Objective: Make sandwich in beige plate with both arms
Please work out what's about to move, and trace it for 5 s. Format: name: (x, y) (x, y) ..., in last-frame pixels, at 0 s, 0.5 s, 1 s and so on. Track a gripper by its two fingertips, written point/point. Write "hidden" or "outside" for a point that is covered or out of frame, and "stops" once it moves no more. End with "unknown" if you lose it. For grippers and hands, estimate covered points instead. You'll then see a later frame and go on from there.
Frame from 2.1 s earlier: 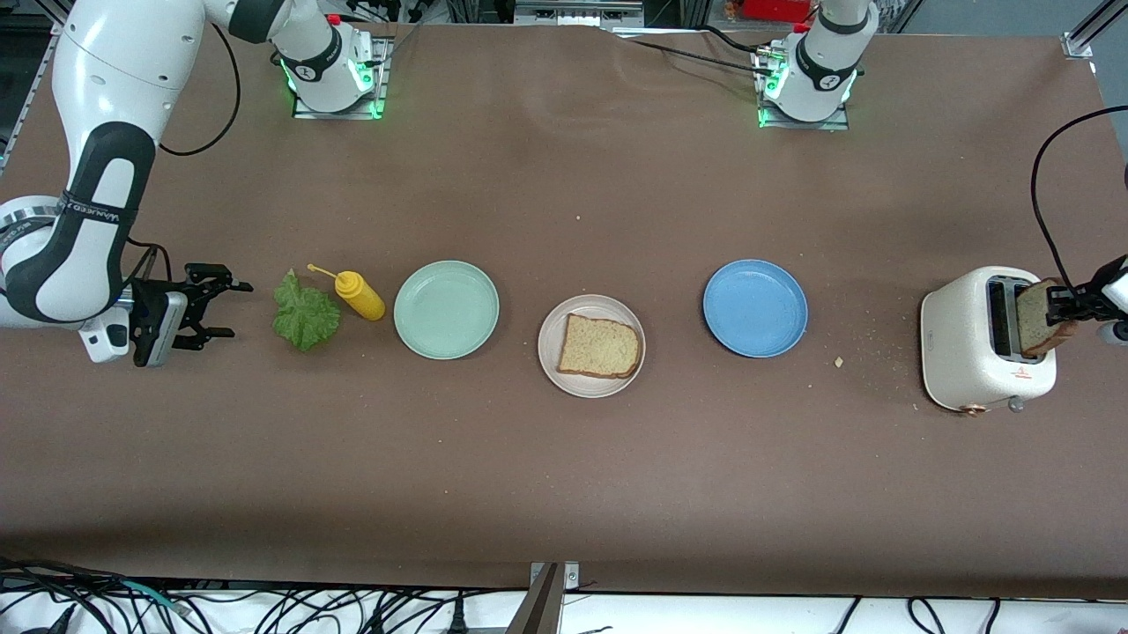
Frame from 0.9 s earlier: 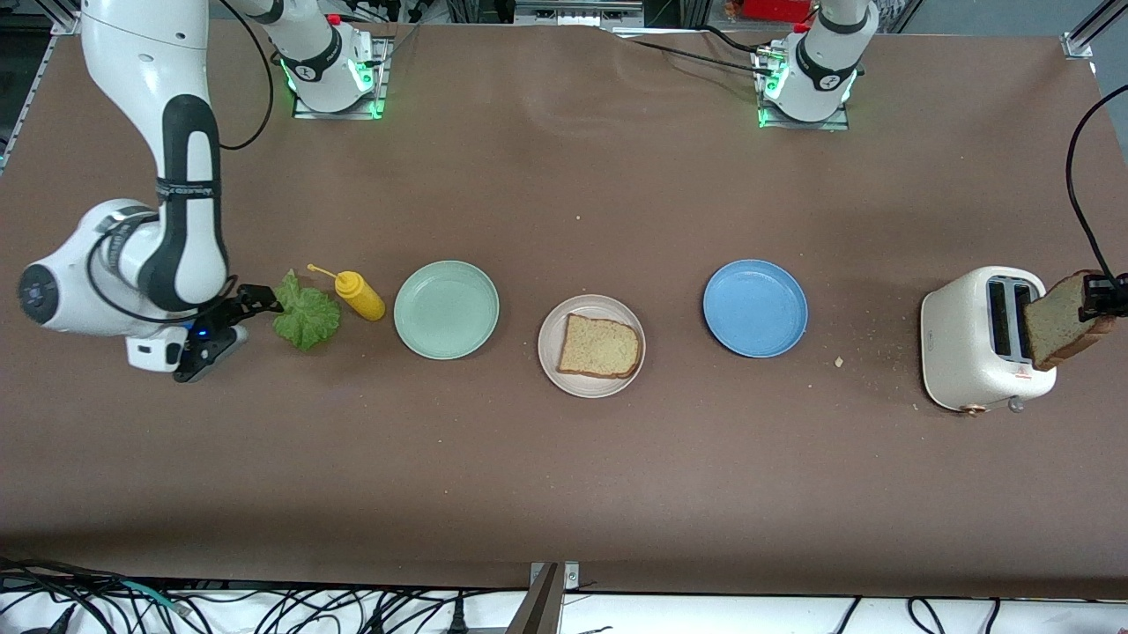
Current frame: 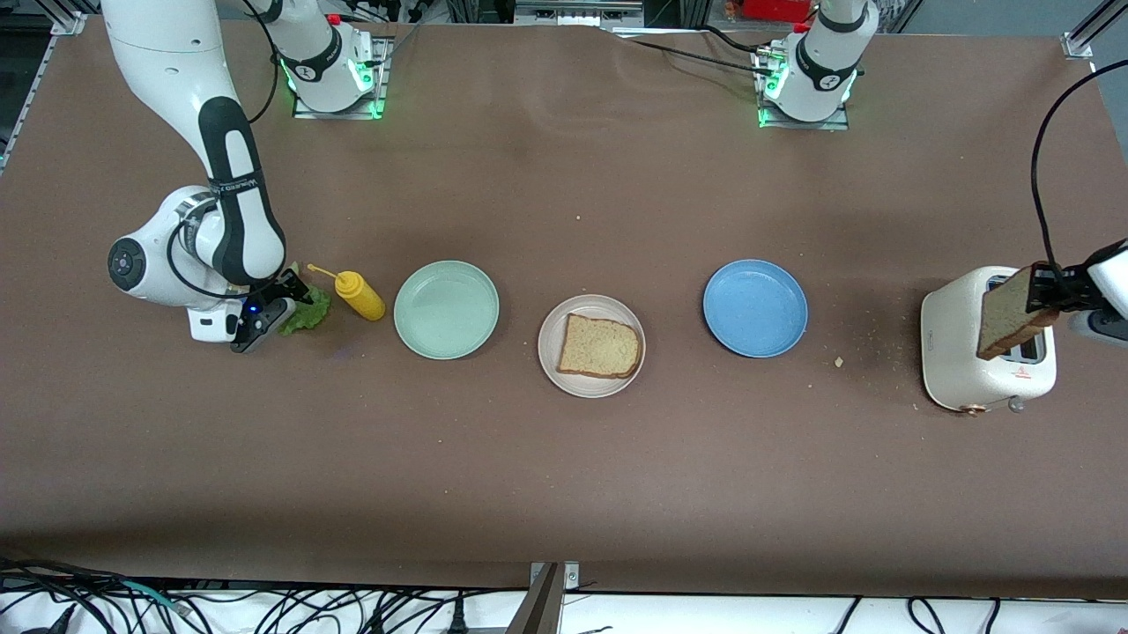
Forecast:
green lettuce leaf: (303, 310) (301, 307) (274, 312) (270, 310) (341, 301) (444, 300) (498, 313) (553, 327) (595, 339) (591, 342) (587, 345)
slice of bread: (1013, 312) (986, 307) (972, 303) (970, 304) (968, 305) (967, 305) (966, 305) (964, 305) (959, 305) (941, 304) (924, 303)
robot's left gripper: (1029, 306)/(1035, 308) (1002, 299)/(1008, 301) (988, 296)/(993, 298) (988, 295)/(993, 297) (985, 295)/(991, 298) (985, 295)/(990, 298) (984, 295)/(989, 298) (979, 296)/(984, 298) (977, 296)/(982, 298) (974, 296)/(980, 298) (959, 297)/(965, 299)
robot's right gripper: (291, 316)/(307, 300) (294, 315)/(299, 309) (263, 329)/(267, 324) (245, 320)/(250, 315) (335, 304)/(340, 300) (456, 304)/(462, 302) (550, 326)/(555, 326) (588, 330)/(593, 330) (589, 337)/(600, 339) (577, 339)/(615, 343) (509, 336)/(555, 334)

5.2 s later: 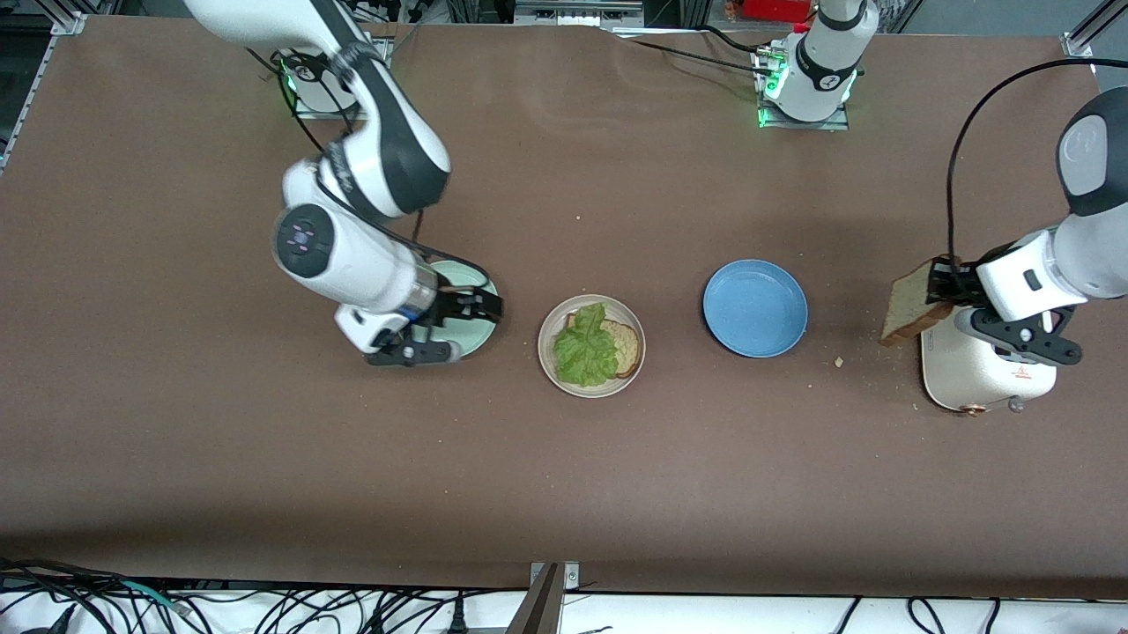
slice of bread: (916, 303) (835, 304) (760, 304) (692, 299) (643, 317) (611, 328) (599, 331) stops
robot's left gripper: (931, 297)/(936, 299) (845, 300)/(849, 302) (766, 305)/(769, 306) (697, 302)/(699, 303) (655, 327)/(657, 327) (625, 333)/(627, 333) (604, 338)/(606, 338) (605, 339)/(607, 339) (596, 334)/(605, 336) (607, 343)/(631, 347) (629, 360)/(653, 362)
robot's right gripper: (446, 322)/(497, 318) (265, 296)/(327, 297) (77, 261)/(147, 267) (79, 249)/(151, 251) (77, 217)/(147, 221) (72, 218)/(139, 224) (78, 220)/(145, 225) (90, 222)/(157, 225) (95, 234)/(163, 236) stops

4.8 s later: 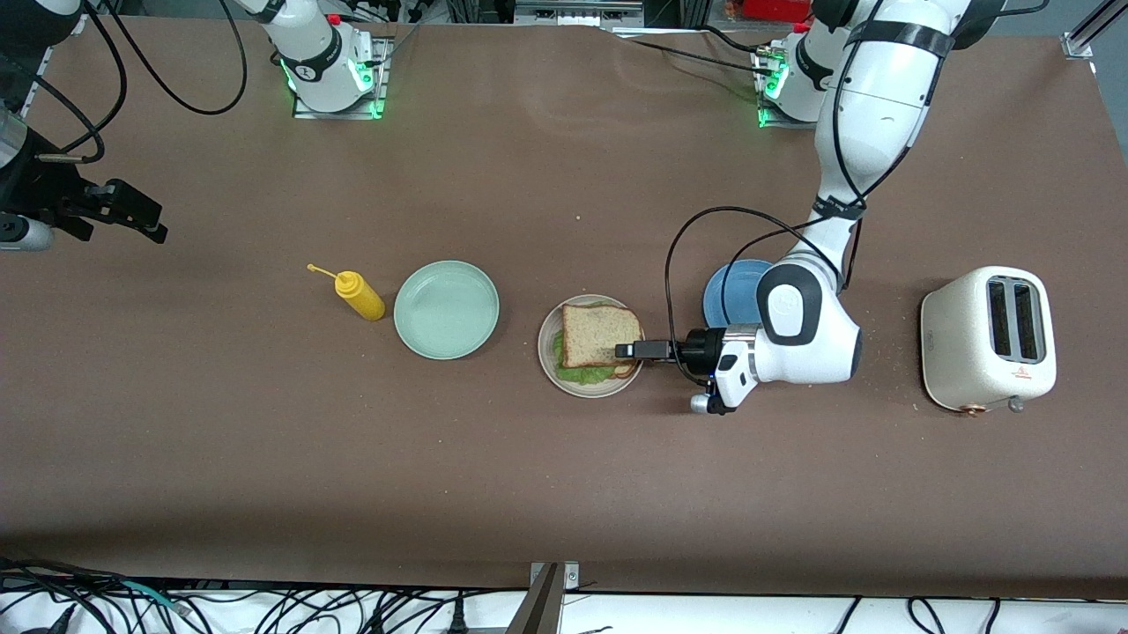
robot's left gripper: (616, 350)/(640, 353) (649, 369)/(674, 372) (701, 374)/(736, 379) (791, 366)/(834, 372) (888, 348)/(940, 355) (953, 310)/(1013, 317) (980, 238)/(1045, 243) (973, 198)/(1045, 205) (973, 202)/(1046, 210) (985, 211)/(1063, 216) (974, 215)/(1050, 221)

